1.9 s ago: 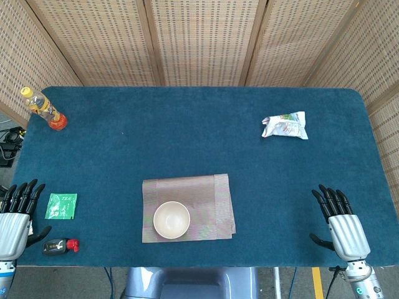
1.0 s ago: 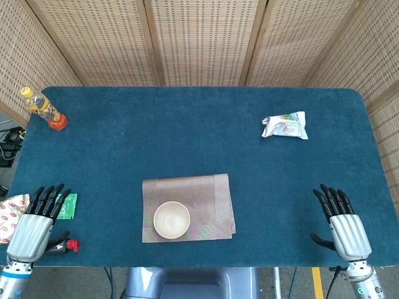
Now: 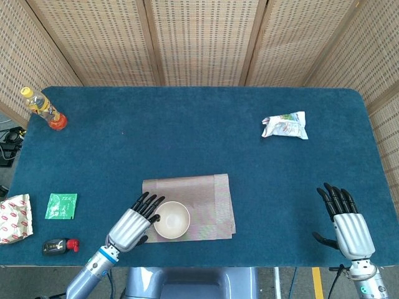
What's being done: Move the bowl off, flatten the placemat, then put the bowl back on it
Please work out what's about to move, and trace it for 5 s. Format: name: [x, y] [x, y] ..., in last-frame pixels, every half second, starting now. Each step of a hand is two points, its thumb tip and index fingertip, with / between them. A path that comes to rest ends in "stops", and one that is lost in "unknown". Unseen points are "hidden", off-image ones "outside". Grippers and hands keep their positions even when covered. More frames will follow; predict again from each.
cream bowl: [171, 220] [172, 220] [172, 215] [146, 197] [100, 184] [81, 182] stops
left hand: [147, 237]/[158, 220] [160, 235]/[169, 222] [164, 231]/[171, 220] [137, 216]/[144, 204] [95, 205]/[97, 195] [80, 202]/[82, 194] [77, 205]/[81, 174] [87, 214]/[96, 181] [112, 234]/[125, 208] [129, 242]/[141, 221] [139, 244]/[150, 228]

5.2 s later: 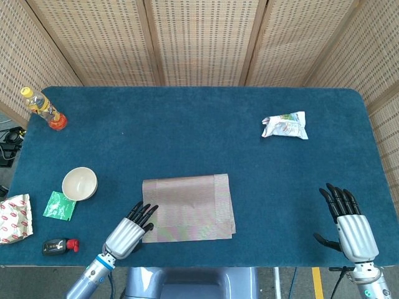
brown woven placemat: [188, 209] [188, 208] [188, 208] [188, 207] [188, 207] [189, 207] [189, 207] [188, 199] [187, 186] stops
left hand: [141, 242]/[152, 229] [147, 242]/[154, 229] [147, 240]/[154, 230] [148, 239]/[153, 231] [148, 236]/[151, 231] [147, 229]/[150, 225] [148, 193]/[150, 189] [146, 154]/[148, 150] [142, 139]/[145, 130] [134, 143]/[142, 108] [120, 157]/[127, 119]
right hand: [315, 234]/[320, 189] [314, 235]/[319, 189] [314, 235]/[319, 189] [314, 235]/[319, 189] [314, 235]/[320, 189] [315, 234]/[320, 189] [316, 231]/[323, 186] [318, 228]/[324, 184] [322, 223]/[330, 179] [319, 225]/[325, 181] [314, 227]/[319, 183]

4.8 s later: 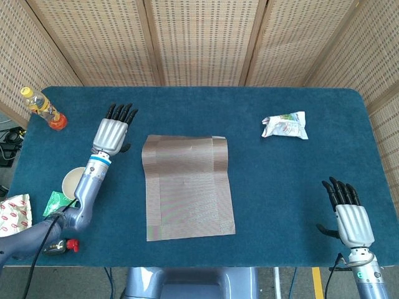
left hand: [130, 145]/[137, 110] [105, 174]/[112, 133] [63, 216]/[62, 173] [51, 224]/[47, 180] stops
right hand: [317, 226]/[323, 181] [311, 229]/[314, 186] [303, 234]/[301, 191] [264, 239]/[254, 200] [240, 240]/[225, 203] [233, 238]/[218, 202] [231, 236]/[217, 201] [228, 233]/[214, 201] [224, 229]/[212, 202] [223, 229]/[215, 214] [222, 227]/[218, 220]

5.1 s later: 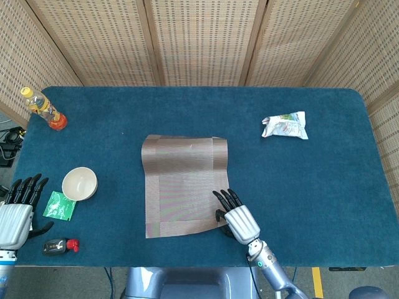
brown woven placemat: [186, 186] [187, 186] [191, 188] [204, 186] [214, 180] [220, 176] stops
left hand: [53, 222]/[48, 179] [54, 223]/[48, 179] [53, 223]/[48, 179] [54, 223]/[50, 179] [54, 222]/[49, 179] [56, 223]/[51, 179] [61, 221]/[57, 177] [81, 208]/[83, 166] [124, 188]/[136, 150] [140, 174]/[155, 139] [148, 175]/[163, 143]
right hand: [221, 227]/[218, 221] [223, 226]/[220, 220] [234, 223]/[230, 219] [262, 207]/[259, 201] [276, 183]/[273, 177] [288, 170]/[285, 155] [307, 190]/[308, 149] [316, 212]/[324, 171] [318, 211]/[328, 169] [321, 208]/[333, 167] [321, 207]/[334, 165]

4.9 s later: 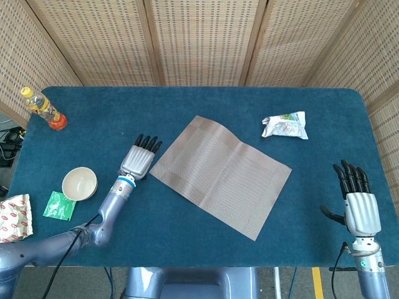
brown woven placemat: [220, 176] [220, 176] [222, 176] [225, 176] [227, 176] [227, 176] [227, 176] [226, 176] [225, 180] [213, 189] [209, 197]
left hand: [147, 174]/[161, 143] [153, 176]/[168, 146] [159, 176]/[174, 147] [164, 174]/[177, 150] [166, 172]/[175, 155] [166, 170]/[171, 159] [165, 170]/[170, 159] [163, 170]/[168, 160] [161, 182]/[166, 175] [156, 213]/[160, 208] [159, 238]/[163, 233]
right hand: [321, 207]/[334, 165] [320, 207]/[333, 166] [320, 208]/[333, 166] [318, 208]/[332, 166] [317, 209]/[331, 167] [317, 210]/[330, 167] [316, 210]/[329, 168] [316, 211]/[329, 169] [314, 213]/[327, 171] [313, 216]/[326, 174] [314, 218]/[328, 176]

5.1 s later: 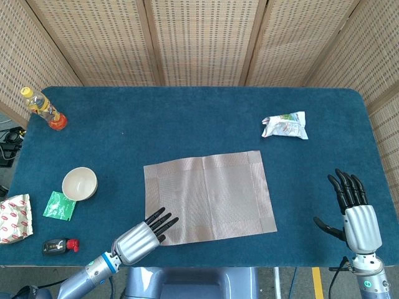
cream bowl: [80, 184] [80, 184] [80, 184] [80, 184] [80, 184] [80, 184] [80, 184] [85, 181] [99, 182] [127, 182] [172, 192]
left hand: [160, 242]/[164, 238] [152, 242]/[155, 237] [145, 240]/[159, 224] [102, 229]/[117, 198] [68, 217]/[77, 184] [64, 214]/[68, 189] [77, 207]/[79, 191] [80, 201]/[82, 195] [89, 201]/[91, 195] [116, 199]/[119, 192] [162, 203]/[166, 196]
right hand: [314, 218]/[329, 176] [312, 219]/[325, 177] [310, 221]/[322, 178] [306, 225]/[315, 183] [302, 229]/[309, 186] [303, 229]/[310, 186] [302, 229]/[309, 186] [302, 230]/[309, 187] [303, 229]/[311, 186] [307, 227]/[316, 184] [315, 221]/[328, 177]

